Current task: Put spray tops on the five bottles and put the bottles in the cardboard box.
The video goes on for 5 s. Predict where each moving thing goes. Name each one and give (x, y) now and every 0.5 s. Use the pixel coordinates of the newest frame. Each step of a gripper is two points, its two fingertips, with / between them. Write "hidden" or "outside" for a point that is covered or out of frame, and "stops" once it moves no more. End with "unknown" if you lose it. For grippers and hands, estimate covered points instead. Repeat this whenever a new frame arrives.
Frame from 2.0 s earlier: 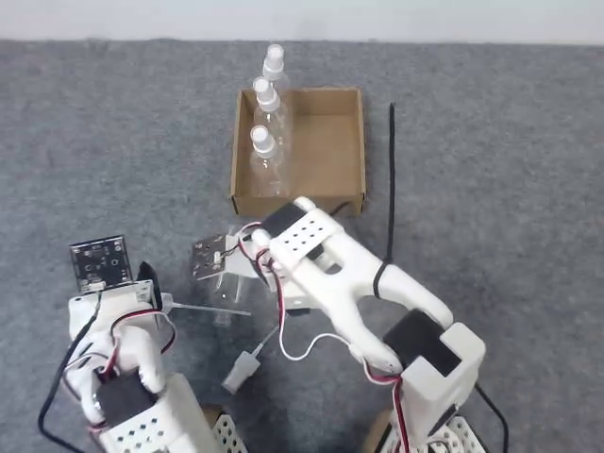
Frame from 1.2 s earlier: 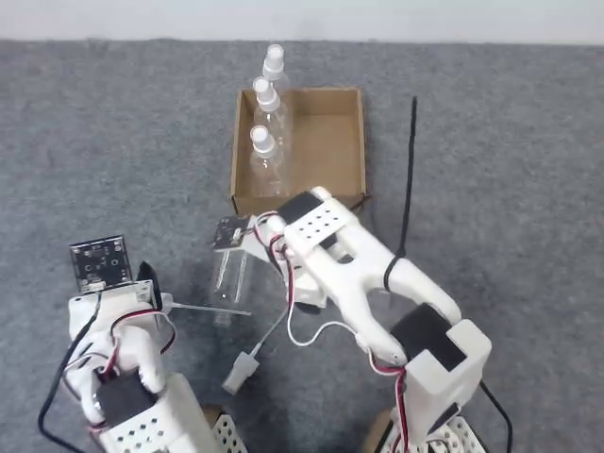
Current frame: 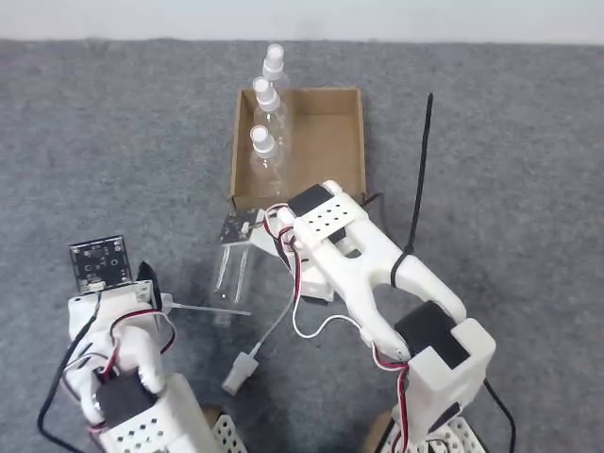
clear plastic bottle: (353, 282) (353, 282) (345, 282) (338, 281) (330, 280) (307, 291) (301, 289) (298, 283) (301, 279) (310, 282) (318, 285)
right gripper: (323, 298)/(343, 258) (324, 298)/(343, 260) (315, 295)/(338, 258) (307, 293)/(333, 256) (298, 290)/(328, 255) (275, 290)/(316, 266) (276, 281)/(319, 271) (275, 269)/(320, 269) (276, 263)/(325, 262) (281, 262)/(333, 260) (285, 262)/(341, 257)

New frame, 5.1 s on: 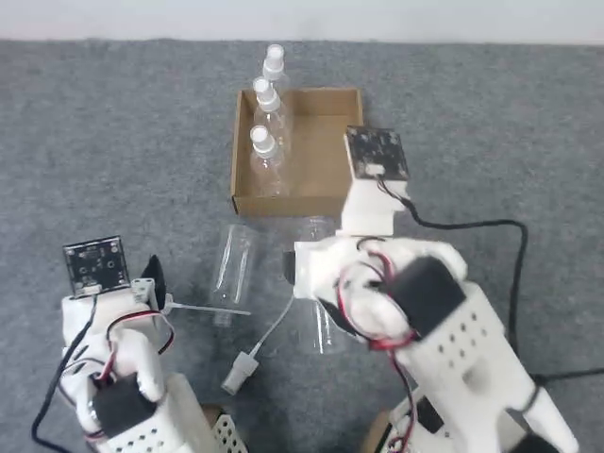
clear plastic bottle: (320, 285) (318, 259) (315, 242) (312, 240) (312, 240) (312, 240) (312, 240) (312, 240) (310, 240) stops
white spray top with tube: (192, 306) (192, 306) (192, 306) (192, 306) (192, 306) (190, 310) (186, 320) (182, 330) (178, 329) (174, 325) (169, 320)
left gripper: (155, 255)/(135, 261) (169, 257)/(134, 264) (177, 257)/(138, 274) (173, 261)/(141, 293) (164, 272)/(138, 304) (161, 281)/(138, 308) (158, 288)/(140, 308) (154, 295)/(141, 309) (150, 293)/(138, 306) (145, 289)/(134, 303) (137, 283)/(126, 298)
right gripper: (286, 261)/(343, 257) (294, 230)/(348, 234) (296, 210)/(350, 220) (293, 208)/(346, 218) (293, 208)/(346, 218) (293, 208)/(346, 218) (293, 208)/(346, 218) (293, 208)/(346, 218) (290, 213)/(342, 219) (285, 219)/(337, 219) (281, 224)/(332, 220)

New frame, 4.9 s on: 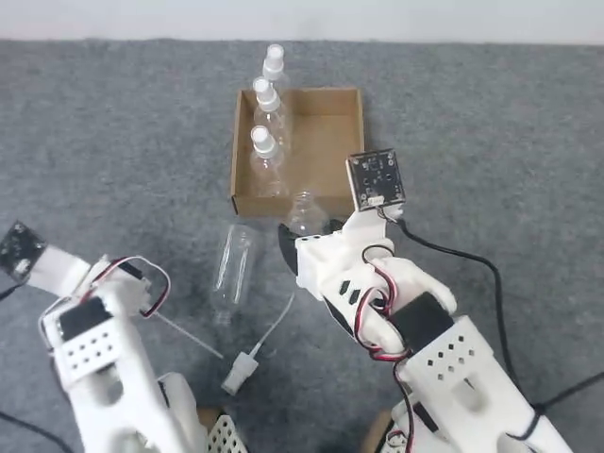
clear plastic bottle: (306, 240) (306, 239) (306, 238) (315, 232) (319, 231) (317, 226) (299, 243) (288, 256) (286, 260) (284, 265) (282, 270)
white spray top with tube: (171, 322) (161, 312) (145, 298) (144, 298) (126, 269) (108, 237) (105, 230) (127, 226) (145, 228) (163, 230) (180, 231)
left gripper: (142, 286)/(130, 301) (121, 270)/(110, 285) (92, 256)/(81, 274) (92, 257)/(80, 275) (62, 235)/(54, 253) (34, 218)/(28, 237) (25, 215)/(20, 235) (52, 207)/(45, 227) (73, 203)/(65, 223) (93, 199)/(84, 219) (114, 195)/(104, 214)
right gripper: (281, 225)/(332, 220) (280, 224)/(331, 218) (279, 226)/(329, 215) (289, 222)/(339, 213) (290, 221)/(340, 212) (288, 220)/(336, 206) (266, 243)/(308, 217) (257, 259)/(293, 226) (255, 265)/(288, 230) (253, 272)/(284, 234) (251, 278)/(279, 239)

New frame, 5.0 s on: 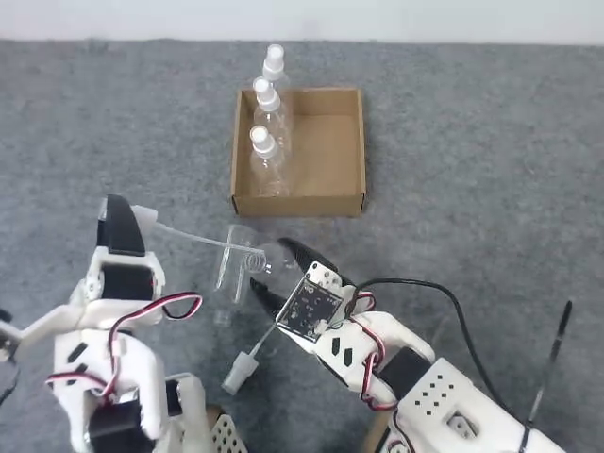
white spray top with tube: (180, 231) (184, 234) (188, 237) (198, 240) (216, 243) (234, 246) (251, 251) (266, 257) (270, 258) (273, 256) (276, 254)
left gripper: (114, 195)/(104, 214) (121, 196)/(110, 215) (127, 198)/(115, 216) (141, 199)/(128, 217) (165, 199)/(152, 217) (189, 200)/(175, 216) (211, 204)/(196, 218) (233, 216)/(218, 228) (243, 220)/(222, 231) (246, 216)/(211, 230) (249, 211)/(200, 229)

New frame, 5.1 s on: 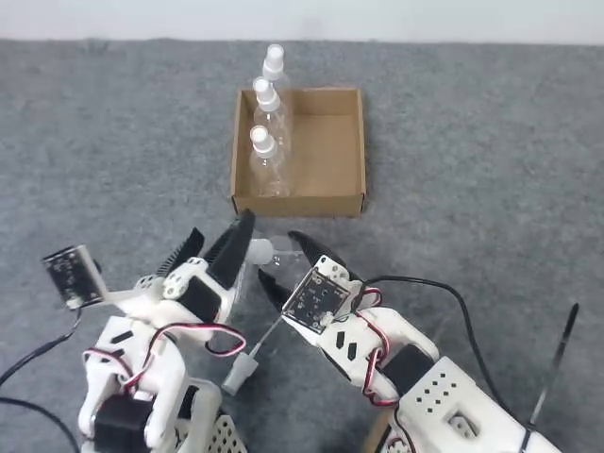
clear plastic bottle: (287, 261) (286, 258) (285, 253) (280, 244) (277, 249) (278, 255) (288, 250) (297, 244) (318, 225) (310, 201) (302, 177)
white spray top with tube: (277, 254) (272, 249) (267, 243) (276, 250) (274, 258) (274, 260) (280, 250) (287, 241) (311, 214) (303, 188) (296, 162)
left gripper: (250, 210)/(197, 228) (227, 202)/(180, 229) (212, 198)/(169, 231) (262, 213)/(214, 233) (236, 207)/(190, 232) (191, 193)/(151, 225) (166, 206)/(143, 224) (142, 219)/(135, 223) (142, 211)/(135, 213) (145, 218)/(138, 220) (149, 225)/(142, 227)
right gripper: (259, 270)/(289, 232) (254, 262)/(287, 225) (249, 252)/(284, 217) (253, 260)/(284, 218) (251, 261)/(284, 226) (254, 265)/(286, 231) (260, 259)/(294, 225) (267, 252)/(303, 218) (290, 224)/(331, 197) (283, 198)/(326, 176) (276, 173)/(320, 154)

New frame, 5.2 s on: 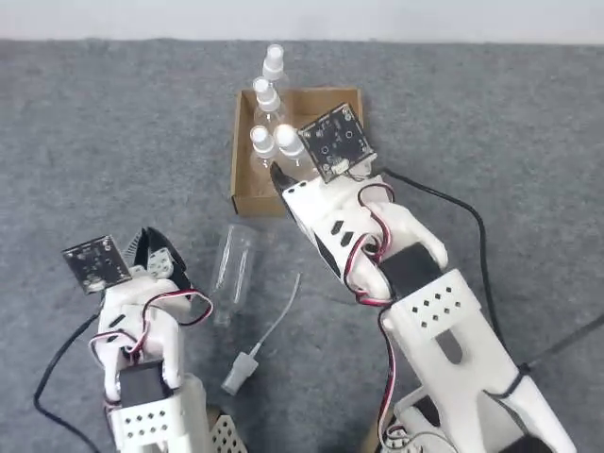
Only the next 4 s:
clear plastic bottle: (299, 167) (303, 144) (300, 125) (319, 105) (321, 99) (327, 101) stops
white spray top with tube: (293, 151) (297, 128) (295, 108) (316, 85) (320, 79) (326, 83) (328, 85) stops
left gripper: (150, 227)/(143, 229) (163, 260)/(156, 262) (177, 285)/(171, 287) (180, 290)/(174, 292) stops
right gripper: (274, 162)/(318, 145) (279, 139)/(324, 125) (276, 122)/(322, 107) (299, 105)/(341, 93) (303, 96)/(343, 88) (307, 93)/(347, 89) stops

